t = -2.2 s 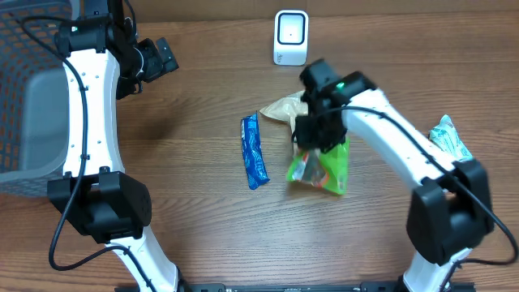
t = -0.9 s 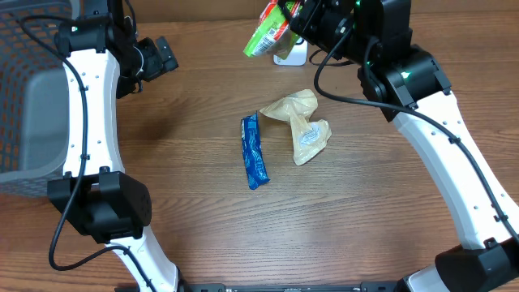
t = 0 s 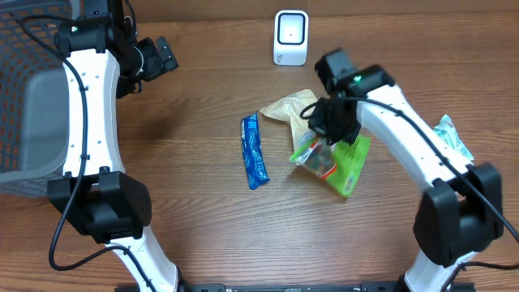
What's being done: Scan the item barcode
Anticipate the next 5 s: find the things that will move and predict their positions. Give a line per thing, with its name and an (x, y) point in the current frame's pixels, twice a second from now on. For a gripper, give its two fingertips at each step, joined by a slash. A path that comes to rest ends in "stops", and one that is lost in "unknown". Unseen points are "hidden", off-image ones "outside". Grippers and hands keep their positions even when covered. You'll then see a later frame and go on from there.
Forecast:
green snack bag: (334, 162) (315, 178) (315, 178) (306, 185) (294, 187) (297, 155) (304, 112) (311, 82) (311, 63) (303, 42) (296, 31)
robot's right gripper: (323, 137)/(323, 137) (313, 132)/(339, 140) (311, 152)/(335, 140) (298, 193)/(313, 180) (297, 190)/(297, 190) (297, 138)/(297, 138) (307, 103)/(307, 103) (312, 71)/(312, 71) (314, 45)/(314, 45) (308, 32)/(308, 32) (293, 40)/(293, 40)

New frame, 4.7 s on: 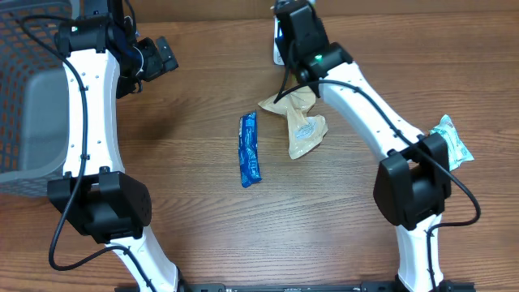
green snack bag: (300, 34) (294, 29) (294, 29) (294, 29) (294, 29) (313, 35) (395, 62) (445, 94) (435, 124) (436, 140) (436, 140)
light teal packet: (450, 144) (450, 144) (450, 144) (450, 144) (450, 144) (450, 144) (450, 144) (450, 144) (456, 147) (465, 153) hidden
robot's right gripper: (300, 32)/(300, 32) (295, 38)/(295, 38) (298, 27)/(298, 27) (292, 23)/(292, 23) (293, 22)/(293, 22) (309, 27)/(309, 27) (404, 21)/(404, 21) (463, 70)/(463, 70) (455, 102)/(469, 114) (399, 85)/(428, 96) (297, 102)/(329, 89)

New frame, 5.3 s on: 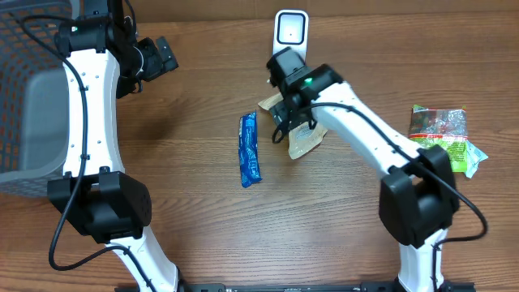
beige crumpled pouch: (298, 118) (298, 118) (296, 124) (288, 105) (305, 62) (301, 54) (301, 50) (316, 46) (311, 40) (300, 31) (292, 19)
robot's right gripper: (285, 121)/(313, 104) (285, 123)/(306, 109) (300, 126)/(301, 126) (285, 102)/(286, 102) (304, 71)/(305, 71) (304, 67)/(304, 68) (303, 61)/(303, 61) (319, 53)/(319, 53) (324, 48)/(324, 48) (288, 28)/(289, 28) (296, 4)/(296, 4)

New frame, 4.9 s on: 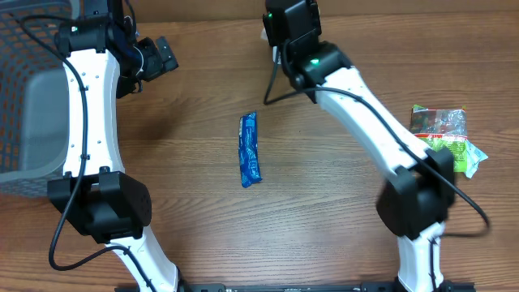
beige crumpled pouch: (290, 20) (297, 16) (303, 13) (295, 12) (291, 14) (383, 36) (442, 102) (438, 164) (423, 181) stops
robot's right gripper: (292, 3)/(293, 3) (298, 17)/(298, 17) (305, 13)/(305, 13) (298, 20)/(299, 20) (294, 25)/(295, 25) (360, 22)/(361, 22) (473, 110)/(474, 111) (450, 116)/(465, 130) (351, 96)/(367, 105) (263, 126)/(285, 128) (244, 149)/(264, 152)

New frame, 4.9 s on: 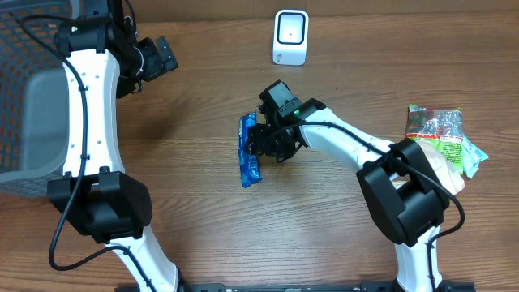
blue wrapped bar: (249, 149) (246, 152) (266, 108) (300, 64) (313, 49) (300, 29) (298, 24) (304, 26) (312, 28) (312, 26) (302, 18)
robot's right gripper: (246, 150)/(267, 153) (245, 161)/(247, 162) (255, 137)/(256, 137) (301, 84)/(301, 84) (307, 75)/(307, 75) (299, 60)/(300, 60) (310, 33)/(311, 33) (347, 22)/(348, 22) (332, 22)/(332, 22) (329, 32)/(329, 31) (332, 19)/(333, 18)

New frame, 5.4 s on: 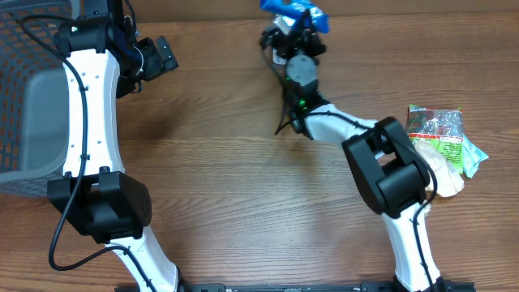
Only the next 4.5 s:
beige crumpled pouch: (422, 182) (422, 182) (422, 182) (419, 186) (411, 197) (407, 201) stops
blue wrapped bar: (294, 11) (357, 21) (464, 75) (453, 141) (442, 165) (438, 170) stops
robot's right gripper: (303, 16)/(304, 15) (332, 16)/(334, 16) (464, 83)/(467, 86) (456, 104)/(462, 136) (427, 64)/(442, 93) (435, 116)/(477, 130) (450, 127)/(499, 147) (439, 131)/(487, 145) (410, 156)/(450, 167) (403, 161)/(442, 170)

